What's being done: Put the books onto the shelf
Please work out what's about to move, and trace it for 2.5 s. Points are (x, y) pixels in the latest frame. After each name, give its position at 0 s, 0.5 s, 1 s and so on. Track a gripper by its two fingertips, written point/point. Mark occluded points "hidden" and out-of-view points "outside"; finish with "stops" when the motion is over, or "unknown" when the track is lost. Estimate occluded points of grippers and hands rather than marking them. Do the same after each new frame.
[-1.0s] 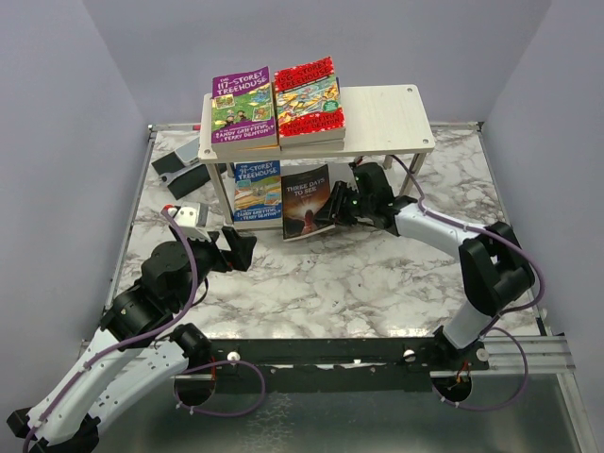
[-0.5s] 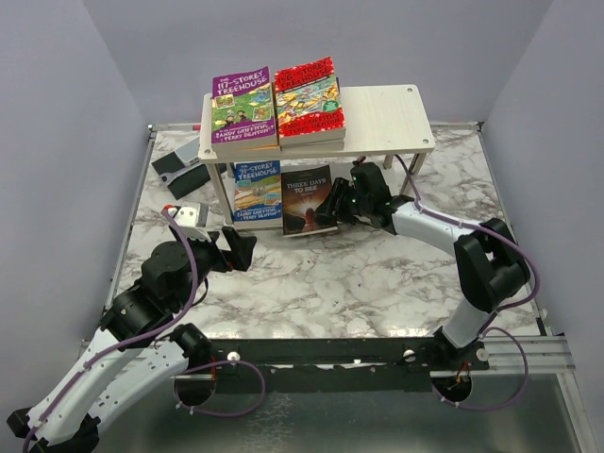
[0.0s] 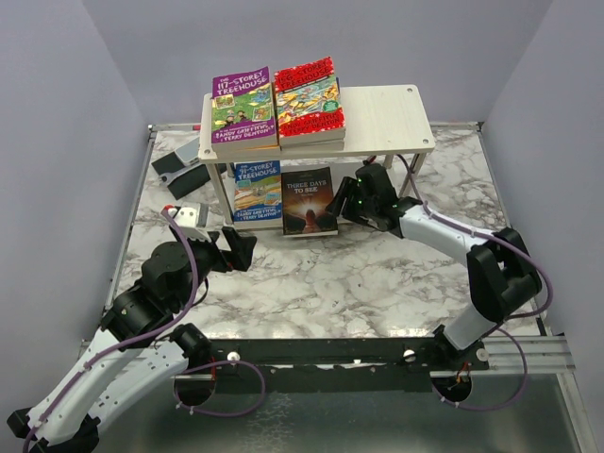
robot's right gripper: (329, 207)/(344, 213) (343, 237)/(343, 237) (321, 240)/(321, 240) (310, 226)/(310, 226) (312, 226)/(312, 226) (326, 224)/(338, 226)

